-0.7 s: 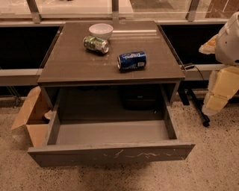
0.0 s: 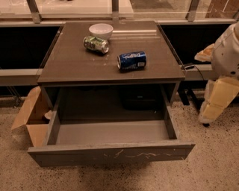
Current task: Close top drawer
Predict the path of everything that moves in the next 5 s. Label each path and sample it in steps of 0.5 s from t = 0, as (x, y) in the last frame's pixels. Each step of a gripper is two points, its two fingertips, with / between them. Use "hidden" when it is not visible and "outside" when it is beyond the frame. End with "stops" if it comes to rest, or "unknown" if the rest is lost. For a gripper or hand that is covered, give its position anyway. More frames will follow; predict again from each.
gray scratched top drawer: (112, 126) (112, 126) (112, 126) (112, 126) (112, 126) (112, 126) (112, 126) (112, 126) (112, 124) (112, 121) (111, 113)
robot gripper with yellow fingers: (195, 58)/(202, 121) (181, 75)/(193, 138) (168, 93)/(183, 154) (157, 111)/(173, 165) (151, 128)/(164, 166) (149, 143)/(157, 166) (150, 152)/(156, 164) (152, 157)/(155, 162) (151, 153)/(156, 165) (151, 145)/(160, 173) (152, 128)/(164, 176)

